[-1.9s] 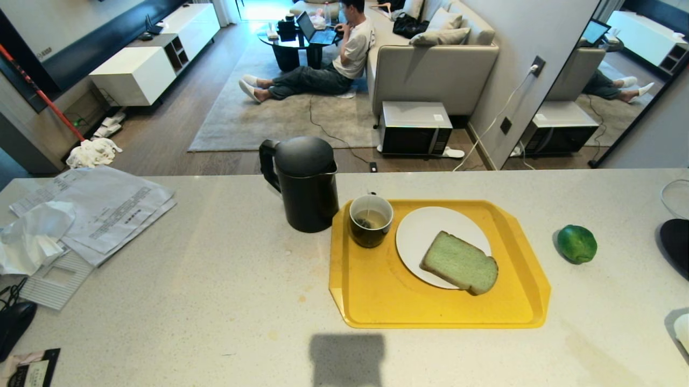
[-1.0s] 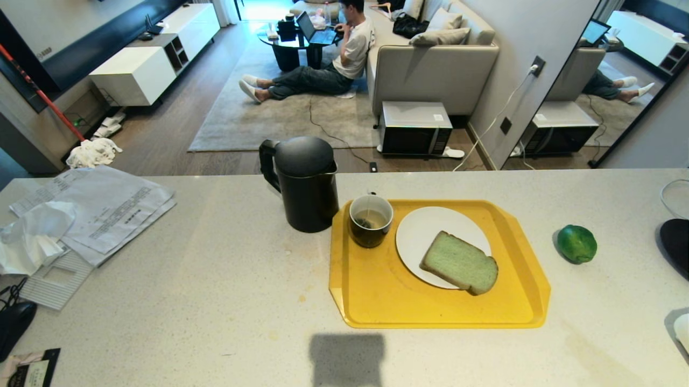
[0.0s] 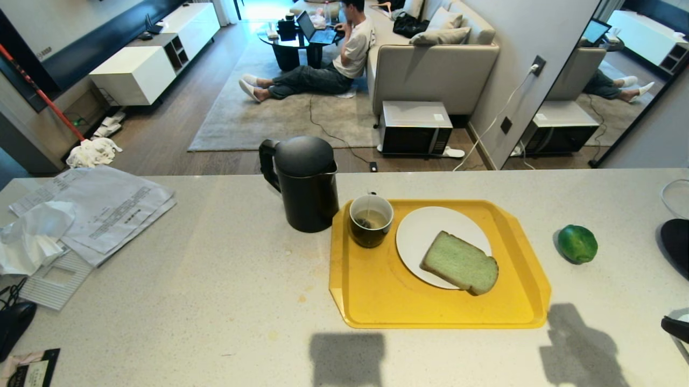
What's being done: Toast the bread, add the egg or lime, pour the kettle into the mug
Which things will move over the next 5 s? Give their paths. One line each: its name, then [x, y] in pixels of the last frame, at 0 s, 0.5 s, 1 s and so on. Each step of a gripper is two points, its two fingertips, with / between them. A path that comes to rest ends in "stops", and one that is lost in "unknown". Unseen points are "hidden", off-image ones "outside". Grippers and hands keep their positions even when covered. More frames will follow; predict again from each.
robot's right gripper: [673, 327]/[674, 327] [632, 312]/[633, 312] [608, 313]/[611, 314] [580, 305]/[612, 319] [567, 303]/[609, 326] [547, 295]/[582, 322] [545, 295]/[579, 320] [538, 280]/[570, 308] [529, 259]/[555, 298] [528, 260]/[553, 300] [524, 251]/[546, 294]

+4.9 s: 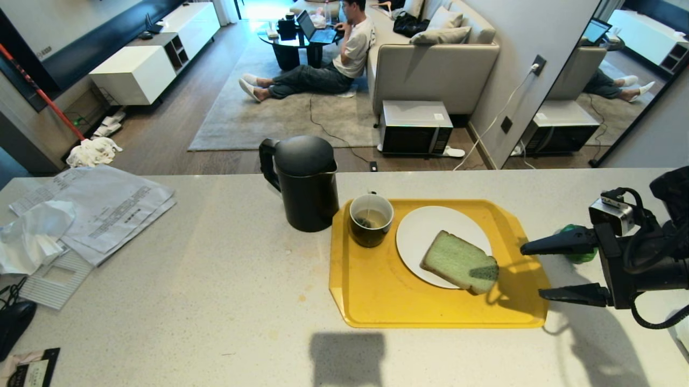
robot's right gripper: [525, 254]/[547, 296] [518, 236]/[534, 284] [504, 256]/[521, 294] [496, 268]/[513, 302] [489, 268]/[507, 301] [478, 270]/[498, 300] [474, 265]/[493, 295] [470, 263]/[489, 292] [467, 260]/[487, 290] [469, 262]/[488, 292] [474, 272]/[483, 285]

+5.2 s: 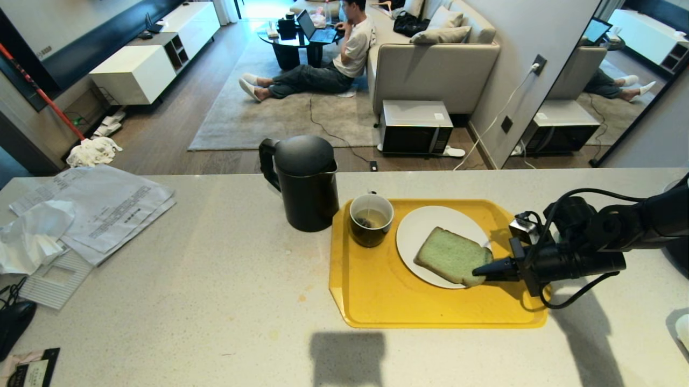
green bread slice: [453, 257] [468, 236] [499, 197] [550, 217] [613, 269] [638, 234] [663, 217] [677, 207] [677, 202] stops
robot's right gripper: [479, 278]/[479, 278] [489, 255]/[490, 256] [519, 205]/[520, 206] [583, 240]/[584, 240] [669, 291]/[670, 290] outside outside outside outside outside outside

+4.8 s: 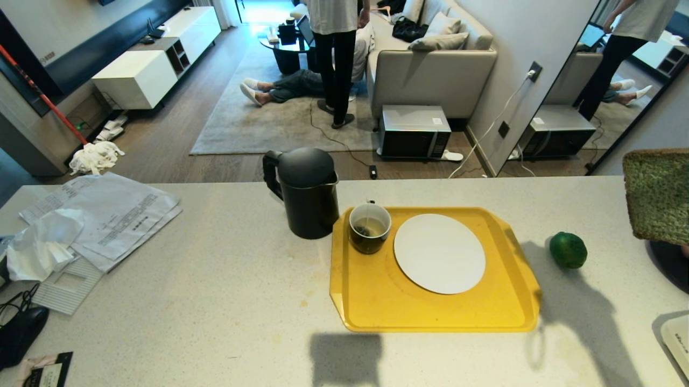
green bread slice: [675, 199] [673, 198] [674, 198] [674, 200] [667, 198] [667, 200] [663, 186] [659, 177] [665, 181] stops
black toaster lever: hidden hidden [675, 299] [608, 261] [611, 263] [607, 261] [569, 245] [545, 234] [545, 234] [545, 234] [553, 249]

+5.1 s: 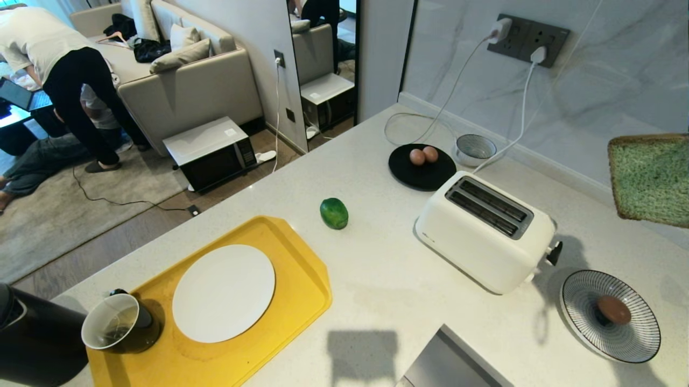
green bread slice: [666, 181] [667, 183] [665, 186] [663, 184] [662, 178] [663, 169] [666, 164] [621, 137] [581, 138] [565, 152] [559, 169]
black toaster lever: [556, 254] [556, 254] [557, 254] [572, 252] [580, 252] stops
robot's right gripper: outside outside outside outside outside outside outside [674, 160]/[676, 159] [627, 157]/[628, 156] [612, 170]/[614, 168] [606, 188]/[607, 186]

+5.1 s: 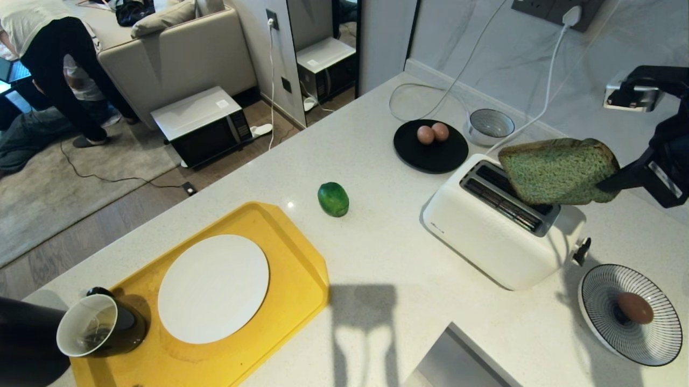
green bread slice: [559, 171] [559, 183] [551, 186] [539, 185] [528, 185] [516, 184] [516, 184] [516, 184] [514, 185] stops
robot's right gripper: [606, 189]/[607, 187] [605, 199]/[606, 197] [598, 206]/[599, 205] [583, 199]/[584, 198] [577, 204]/[587, 193] [571, 210]/[599, 183] [608, 225]/[629, 205] [623, 248]/[624, 247] [603, 248]/[604, 248] [590, 251]/[591, 251] [580, 252]/[580, 251]

